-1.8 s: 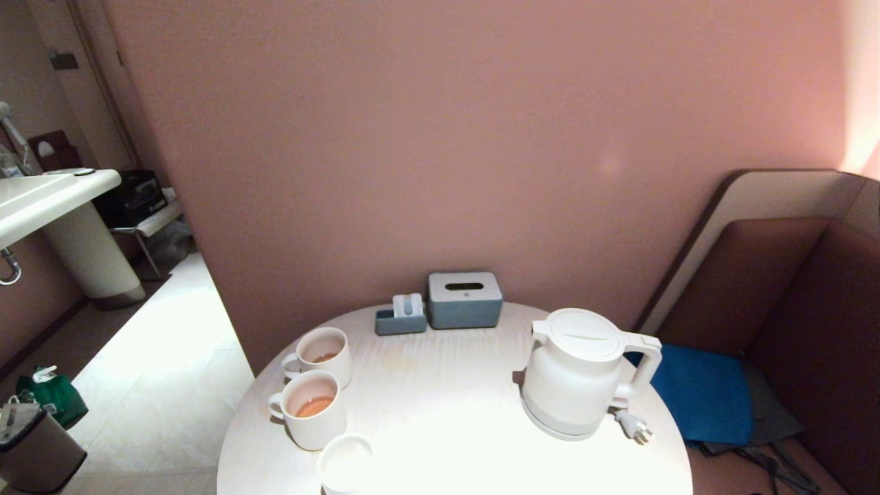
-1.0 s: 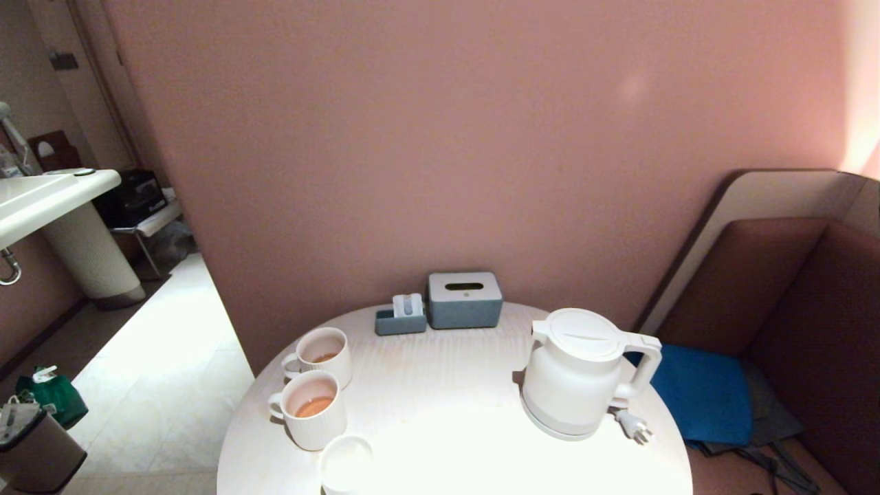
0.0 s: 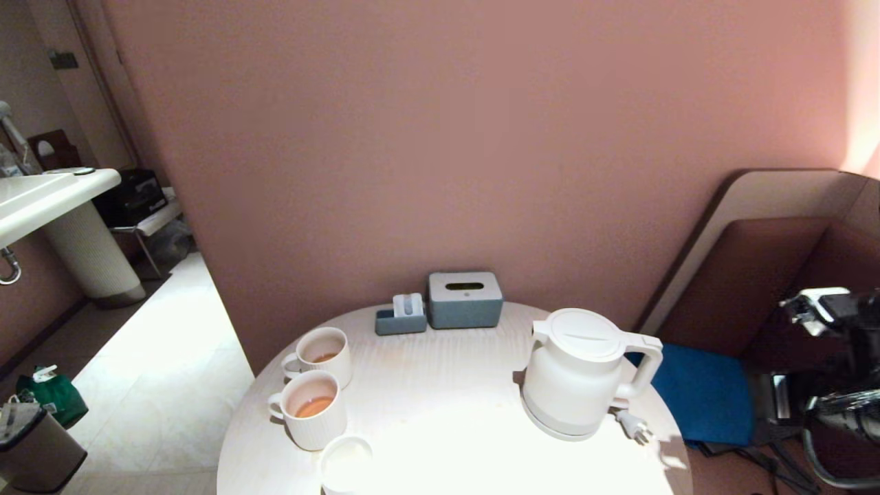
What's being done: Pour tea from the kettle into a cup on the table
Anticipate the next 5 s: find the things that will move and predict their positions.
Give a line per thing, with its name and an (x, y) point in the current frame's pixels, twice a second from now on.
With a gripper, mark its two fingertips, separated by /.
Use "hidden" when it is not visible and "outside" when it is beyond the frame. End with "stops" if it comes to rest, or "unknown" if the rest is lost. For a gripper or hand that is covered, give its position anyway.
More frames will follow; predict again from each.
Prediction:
robot's right gripper: (766, 373)/(768, 373) (713, 439)/(715, 439) (675, 419)/(677, 419) (661, 405)/(662, 405) (655, 384)/(657, 384) (658, 382)/(660, 382) (648, 382)/(654, 381) (633, 374)/(673, 371) (625, 359)/(677, 356) (612, 352)/(666, 347) (620, 347)/(654, 344)

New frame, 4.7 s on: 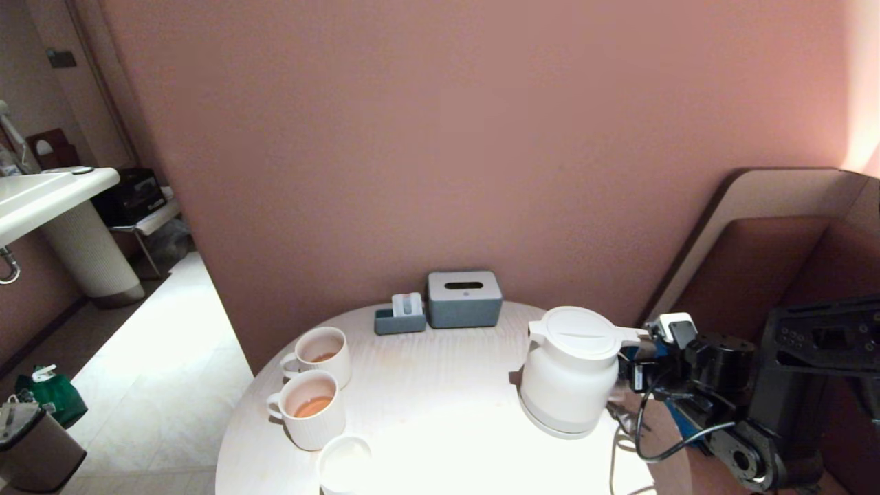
white electric kettle: (575, 370) (576, 367) (578, 364) (579, 361) (580, 348) (569, 332) (530, 347) (487, 388) (451, 421) (434, 433) (428, 434)
white power plug: (630, 422) (631, 413) (632, 403) (633, 394) (632, 393) (631, 393) (631, 393) hidden hidden hidden hidden
robot's right gripper: (611, 348)/(664, 344) (625, 347)/(649, 345) (632, 339)/(641, 338) (629, 334)/(639, 334) (629, 312)/(640, 313) (624, 288)/(635, 288) (581, 286)/(594, 285) (520, 324)/(533, 320) (503, 346)/(515, 339) (482, 357)/(494, 349) (473, 360)/(484, 352)

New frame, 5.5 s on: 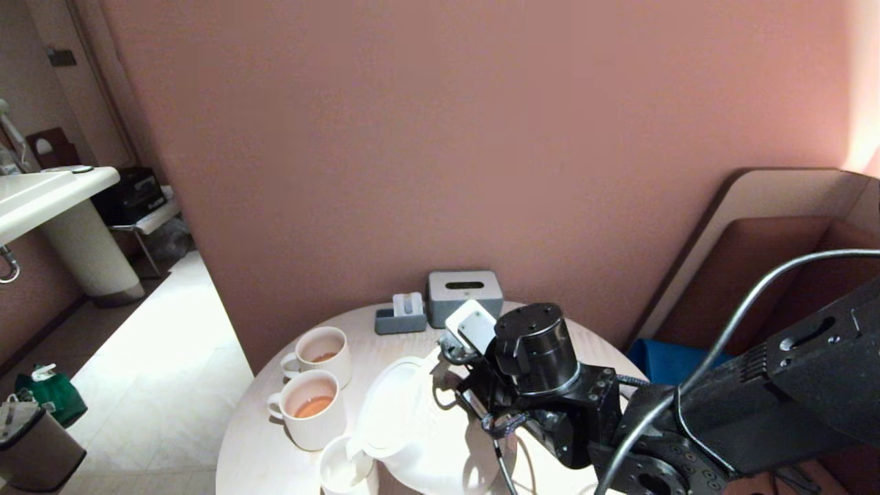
white electric kettle: (432, 428) (433, 421) (433, 414) (430, 403) (429, 390) (428, 385) (425, 393) (422, 401) (421, 393) stops
robot's right gripper: (468, 347)/(479, 338) (461, 334)/(472, 324) (458, 331)/(467, 320) (451, 318)/(459, 307) (447, 307)/(455, 295) (445, 299)/(453, 287) (436, 307)/(442, 295) (434, 314)/(439, 302) (427, 307)/(432, 294) stops

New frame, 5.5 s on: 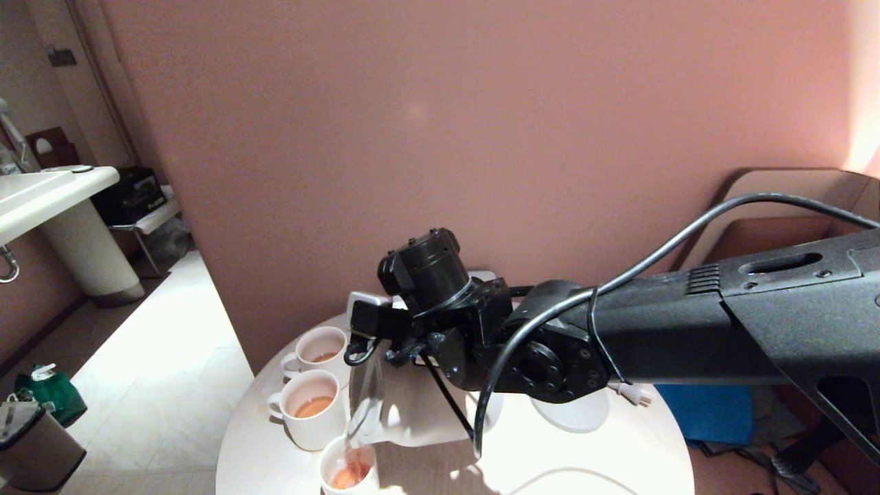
white electric kettle: (419, 385) (416, 383) (415, 382) (415, 383) (413, 385) (415, 393) (422, 419) (474, 356) (536, 322) (557, 333) (571, 350)
robot's right gripper: (425, 303)/(428, 291) (422, 302)/(424, 289) (421, 300)/(423, 288) (420, 301)/(423, 289) (420, 303)/(422, 290) (425, 309)/(429, 297) (448, 333)/(455, 323) (515, 292)/(525, 287) (587, 275)/(599, 274) (622, 304)/(633, 305) (634, 321)/(645, 323)

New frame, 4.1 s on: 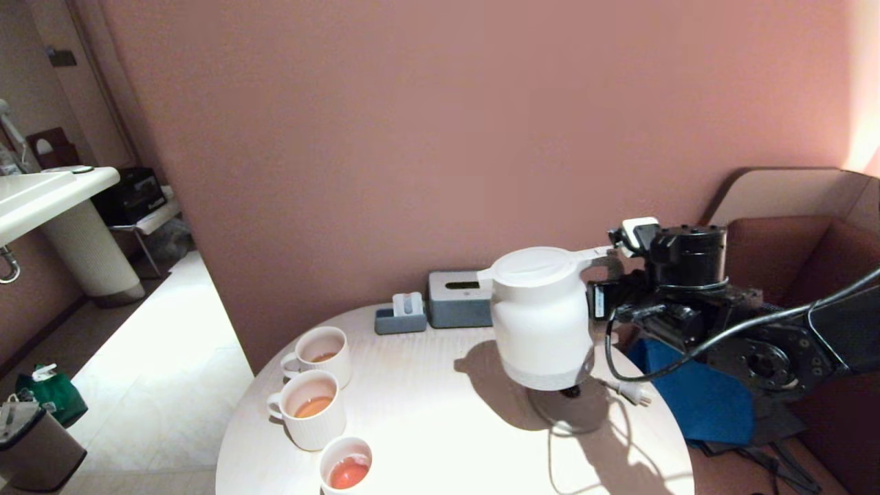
white electric kettle: (545, 318) (559, 335) (573, 352) (586, 368) (585, 366) (587, 358) (582, 365) stops
robot's right gripper: (596, 275)/(608, 274) (622, 308)/(633, 309) (636, 323)/(647, 325) (641, 356)/(651, 358) (642, 348)/(651, 349) (642, 337)/(652, 337) (635, 352)/(644, 353) (635, 354)/(644, 355) (635, 354)/(645, 355) (627, 353)/(661, 355) (624, 374)/(675, 376)

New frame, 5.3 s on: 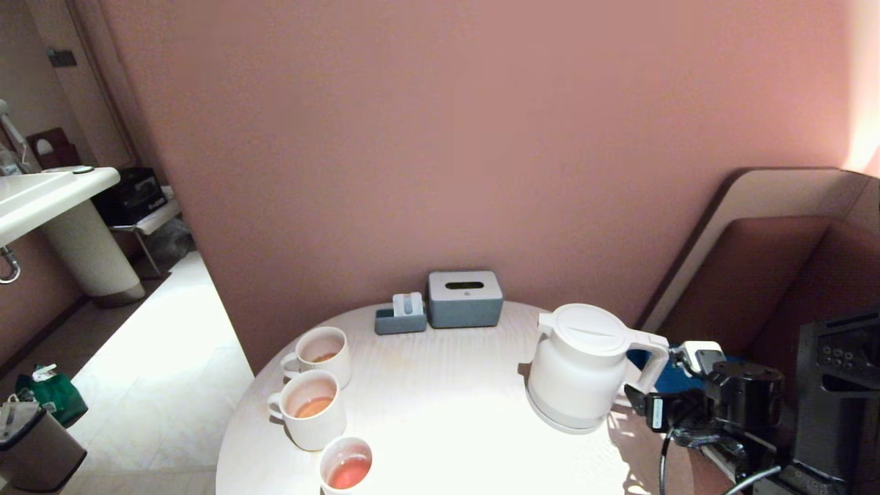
robot's right gripper: (630, 381)/(688, 383) (660, 378)/(731, 382) (722, 352)/(812, 356) outside outside outside outside outside outside outside outside

